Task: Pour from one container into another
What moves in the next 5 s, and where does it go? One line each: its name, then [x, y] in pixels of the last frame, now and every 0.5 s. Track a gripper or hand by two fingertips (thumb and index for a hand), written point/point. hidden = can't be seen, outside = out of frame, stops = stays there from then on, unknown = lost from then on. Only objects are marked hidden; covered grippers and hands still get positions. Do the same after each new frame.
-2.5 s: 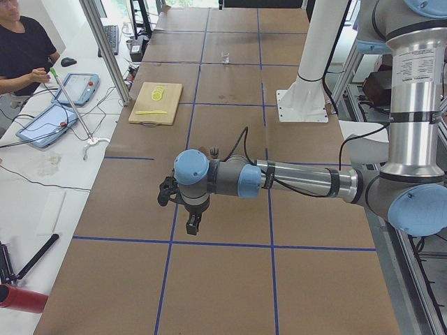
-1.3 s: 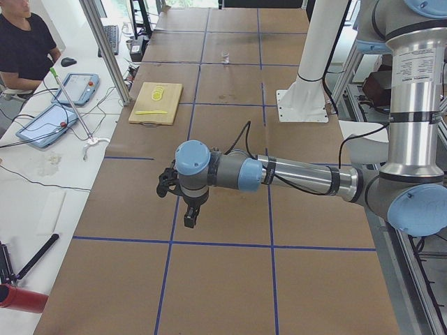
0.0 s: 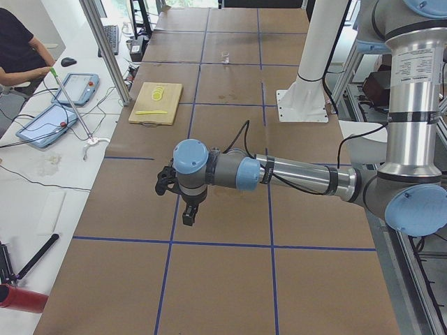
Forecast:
robot's left gripper: [192, 221]/[200, 198] [189, 218]/[198, 194] [181, 215]/[193, 193] [179, 213]/[192, 191] [178, 194]/[187, 173] [187, 167]/[193, 149] [197, 148]/[200, 132] [203, 145]/[206, 131] [214, 157]/[217, 139] [218, 157]/[221, 140] [217, 159]/[221, 144]

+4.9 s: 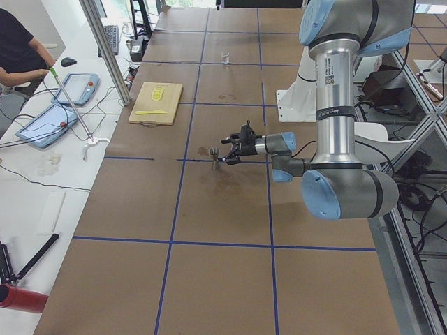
person's left-side hand: [48, 70]/[49, 73] [48, 70]/[49, 73] [48, 70]/[49, 73] [48, 70]/[49, 73] [48, 70]/[49, 73] [48, 70]/[49, 73] [48, 70]/[49, 73] [48, 70]/[49, 73] [48, 70]/[49, 73] [38, 56]/[38, 57] [18, 28]/[17, 27]
robot's left gripper: [218, 159]/[221, 143] [217, 160]/[220, 145] [216, 162]/[219, 148] [216, 165]/[219, 151] [215, 167]/[217, 152] [213, 169]/[215, 154] [212, 169]/[214, 156] [212, 168]/[213, 157] [211, 165]/[212, 156] stops

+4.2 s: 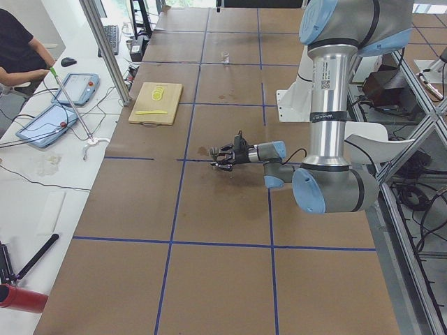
steel jigger: [214, 158] [214, 157] [213, 156] [212, 147] [212, 135] [212, 124] [211, 116] [209, 114] [208, 113] stops
person's left-side hand: [48, 70]/[49, 73] [28, 43]/[28, 43] [9, 15]/[7, 12] [5, 8]/[2, 4] [14, 18]/[12, 15] [37, 46]/[38, 47] [52, 65]/[54, 68] [50, 69]/[52, 71] [48, 71]/[50, 74] stops
robot's left gripper: [211, 164]/[212, 156] [211, 164]/[211, 157] [210, 161]/[210, 158] [209, 153]/[210, 150] [209, 135]/[210, 132] [209, 122]/[210, 119] [208, 120]/[209, 118] [206, 119]/[207, 117] [205, 117]/[206, 114] stops
robot's right gripper: [218, 14]/[217, 9] [218, 14]/[217, 10] [218, 14]/[217, 10] [217, 14]/[216, 10] [216, 22]/[214, 18] [213, 32]/[212, 29] [219, 43]/[216, 38] [226, 54]/[224, 46] [227, 51]/[227, 45] [227, 52]/[228, 46] [227, 56]/[228, 49]

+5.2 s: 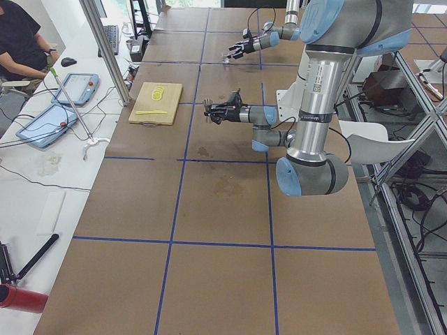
robot's right gripper: [227, 58]/[228, 51] [226, 62]/[228, 54] [225, 64]/[227, 56] [224, 63]/[226, 55] [223, 62]/[225, 55] [223, 63]/[225, 56] [222, 63]/[224, 57] [222, 63]/[223, 58] [221, 60]/[223, 56] [221, 58]/[222, 54] [219, 58]/[219, 53]

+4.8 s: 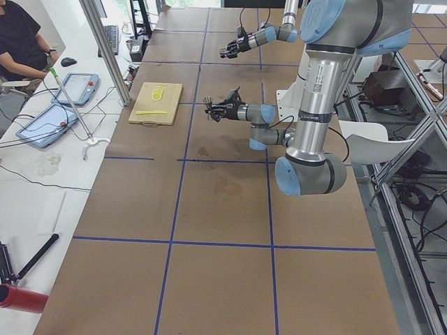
steel jigger: [208, 108] [208, 103] [211, 98] [216, 95] [219, 92] [221, 90] [221, 89] [221, 87] stops
small clear glass cup: [223, 52] [222, 55] [224, 58] [226, 60] [226, 61] [224, 61] [223, 62] stops
robot's left gripper: [205, 111]/[207, 109] [205, 104]/[208, 102] [205, 101]/[208, 100] [211, 98]/[214, 97] [217, 95]/[220, 93] [218, 93]/[220, 92] [218, 90]/[220, 89] [218, 90]/[220, 88] stops
robot's right gripper: [220, 57]/[220, 53] [219, 61]/[218, 56] [222, 62]/[220, 56] [224, 65]/[222, 60] [225, 66]/[223, 60] [224, 66]/[221, 60] [219, 67]/[217, 60] stops

